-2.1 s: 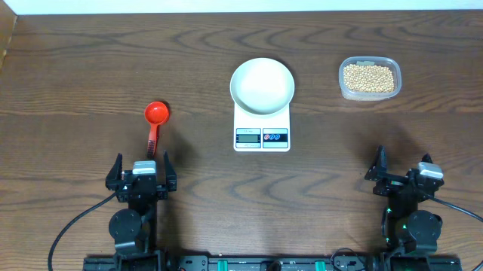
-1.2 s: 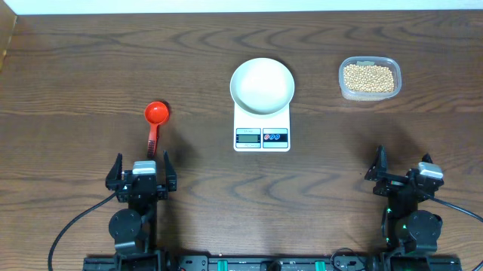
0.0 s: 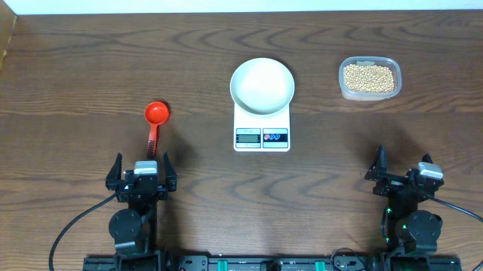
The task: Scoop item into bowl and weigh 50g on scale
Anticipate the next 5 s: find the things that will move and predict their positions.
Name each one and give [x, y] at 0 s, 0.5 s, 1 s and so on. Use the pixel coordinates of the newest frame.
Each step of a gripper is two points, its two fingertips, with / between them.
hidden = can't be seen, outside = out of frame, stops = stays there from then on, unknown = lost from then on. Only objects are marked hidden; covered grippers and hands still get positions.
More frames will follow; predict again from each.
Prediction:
red measuring scoop: [155, 123] [155, 123] [155, 123] [155, 123] [155, 123] [155, 123] [155, 123] [155, 123] [155, 124] [150, 104] [135, 59]
robot's left gripper: [122, 154]/[163, 154] [114, 152]/[155, 146] [126, 116]/[165, 117] [137, 92]/[172, 91] [128, 78]/[162, 70] [125, 94]/[152, 91] [137, 109]/[155, 108] [141, 111]/[155, 111] [150, 117]/[151, 117] [141, 100]/[142, 100] [118, 56]/[119, 55]
robot's right gripper: [382, 147]/[424, 156] [382, 147]/[424, 156] [382, 147]/[424, 156] [382, 147]/[424, 156] [383, 146]/[425, 156] [386, 146]/[429, 157] [386, 146]/[429, 157] [386, 146]/[428, 157] [386, 146]/[428, 157] [374, 147]/[416, 153] [370, 108]/[413, 109]

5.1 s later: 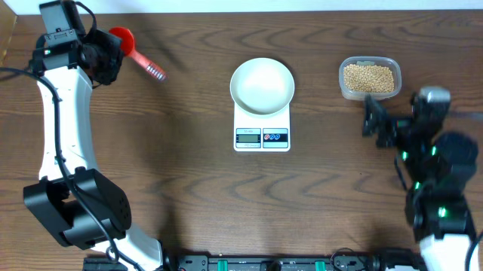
red measuring scoop: [132, 50] [154, 43] [177, 36] [198, 44] [207, 48] [208, 47] [209, 47] [210, 47] [213, 44] [217, 39] [266, 28]
robot's left gripper: [121, 54]/[121, 53] [143, 49]/[142, 48] [170, 47]/[170, 45] [197, 61]/[197, 59] [202, 62]/[202, 60] [202, 62]/[202, 60] [203, 62]/[202, 60] [204, 62]/[203, 61] [204, 63]/[204, 62] [208, 78]/[202, 47] [186, 79]/[200, 50]
robot's right gripper: [366, 93]/[408, 92] [338, 11]/[362, 5] [278, 9]/[288, 11] [269, 20]/[277, 24] [234, 41]/[241, 43] [231, 51]/[236, 52] [231, 52]/[234, 53] [230, 51]/[233, 52] [232, 51]/[232, 51] [236, 43]/[236, 43] [296, 18]/[296, 18]

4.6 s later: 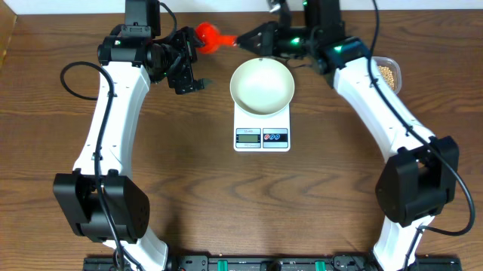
red measuring scoop: [217, 38] [278, 26] [338, 13] [354, 15] [376, 25] [381, 31] [383, 34] stops
robot's left gripper: [207, 79]/[202, 45] [183, 77]/[202, 53] [217, 72]/[224, 71] [213, 65]/[214, 65] [249, 102]/[250, 102] [282, 147]/[284, 148] [277, 144]/[278, 144] [272, 136]/[273, 137] [270, 136]/[271, 137] [267, 133]/[268, 133] [266, 132]/[267, 132]
robot's right gripper: [243, 39]/[243, 39] [308, 18]/[308, 18] [353, 18]/[353, 18] [363, 23]/[363, 23] [387, 30]/[387, 30] [397, 38]/[397, 38] stops

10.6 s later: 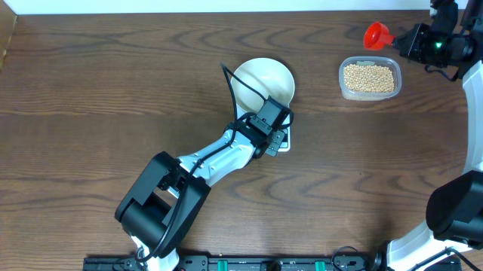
robot's left gripper: [266, 134]/[267, 135] [266, 135]/[267, 135] [266, 135]/[267, 135] [266, 135]/[267, 136] [265, 136]/[266, 137] [265, 139]/[266, 139] [266, 135]/[267, 136] [266, 136]/[267, 136] [265, 137]/[266, 137] [262, 138]/[263, 138] [253, 144]/[254, 145]

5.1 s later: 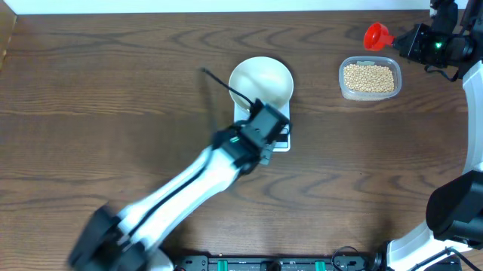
red measuring scoop: [383, 38] [383, 42] [386, 45] [394, 43] [391, 59] [389, 66] stops
robot's left gripper: [253, 135]/[255, 136] [183, 100]/[185, 100] [114, 101]/[115, 100] [161, 84]/[163, 83] [215, 106]/[217, 105] [240, 119]/[241, 119] [262, 139]/[263, 139] [262, 150]/[263, 150] [269, 139]/[270, 139] [267, 135]/[268, 135] [269, 131]/[270, 132]
robot's right gripper: [397, 42]/[397, 42] [398, 42]/[398, 42] [400, 48]/[400, 48] [406, 47]/[406, 47] [403, 60]/[403, 60] [401, 65]/[401, 65] stops

